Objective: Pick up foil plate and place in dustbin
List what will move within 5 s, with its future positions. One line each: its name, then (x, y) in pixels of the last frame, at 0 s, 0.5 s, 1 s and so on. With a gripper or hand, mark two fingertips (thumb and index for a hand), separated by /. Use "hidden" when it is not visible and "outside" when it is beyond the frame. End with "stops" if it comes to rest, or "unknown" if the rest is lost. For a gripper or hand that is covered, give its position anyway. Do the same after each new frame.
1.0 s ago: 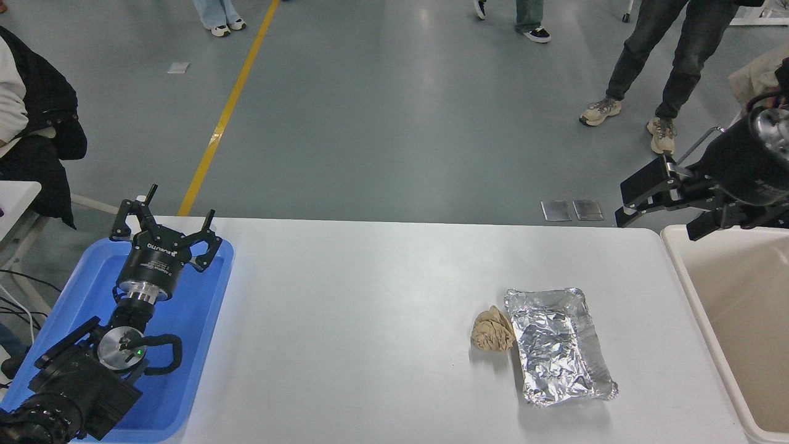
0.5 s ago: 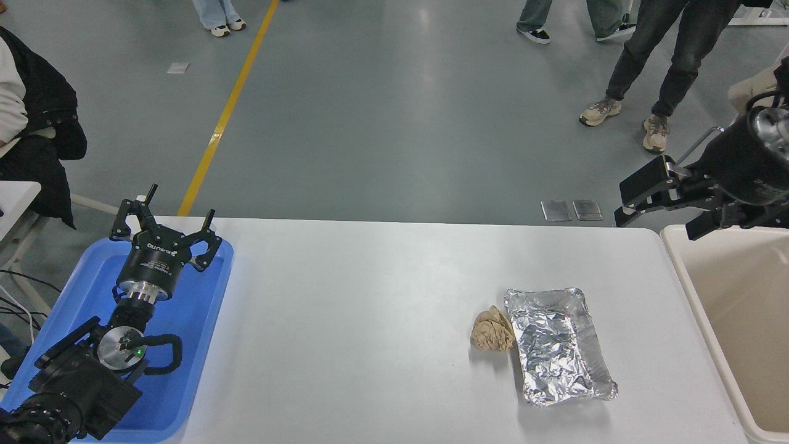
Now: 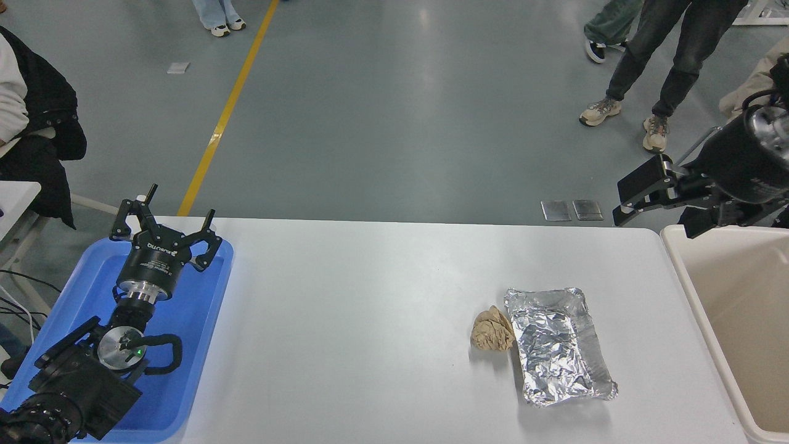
silver foil tray: (558, 345) (558, 345) (558, 345) (558, 345) (558, 345) (558, 345) (558, 345) (558, 345) (559, 345) (567, 345) (611, 289)
right gripper: (616, 220)/(688, 233) (616, 220)/(688, 232) (607, 221)/(679, 231) (608, 221)/(681, 232) (587, 266)/(651, 269) (576, 302)/(602, 305) (574, 328)/(583, 331) (572, 342)/(580, 344) (574, 345)/(578, 350) (581, 337)/(586, 344) (630, 269)/(634, 277)

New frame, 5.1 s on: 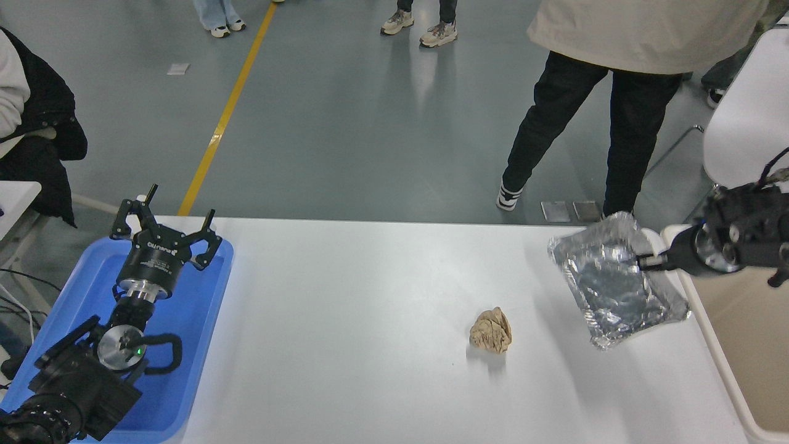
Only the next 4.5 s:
silver foil tray: (618, 280) (651, 203) (661, 181) (687, 181) (785, 208) (788, 253) hidden hidden hidden hidden
right gripper: (637, 259)/(641, 266) (684, 171)/(691, 188) (697, 142)/(702, 162) (724, 148)/(729, 166) outside outside outside outside outside (663, 160)/(667, 170)
human hand: outside outside outside outside outside outside outside (760, 108)/(734, 109) (695, 96)/(667, 101) (637, 57)/(610, 65)

